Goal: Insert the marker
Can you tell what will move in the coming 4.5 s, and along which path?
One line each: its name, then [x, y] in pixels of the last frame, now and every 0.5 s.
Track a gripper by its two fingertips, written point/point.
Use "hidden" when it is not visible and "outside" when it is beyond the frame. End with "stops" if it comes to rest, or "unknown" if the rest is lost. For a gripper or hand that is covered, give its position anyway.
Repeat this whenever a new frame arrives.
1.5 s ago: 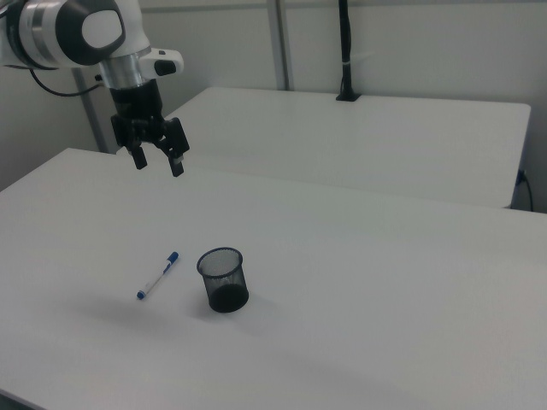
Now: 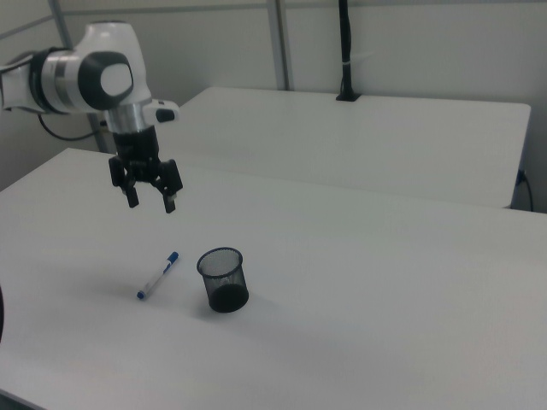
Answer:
blue and white marker: [158, 276] [158, 276] [158, 276] [157, 275] [162, 261] [180, 229] [206, 215] [226, 236] [224, 251] [223, 266]
gripper: [171, 211]/[137, 206] [169, 242]/[138, 238] [168, 262]/[150, 259] [170, 265]/[158, 264] [168, 264]/[163, 263] [192, 215]/[186, 214] [225, 192]/[220, 190] [239, 222]/[234, 220] [240, 228]/[233, 225] [248, 223]/[218, 212]

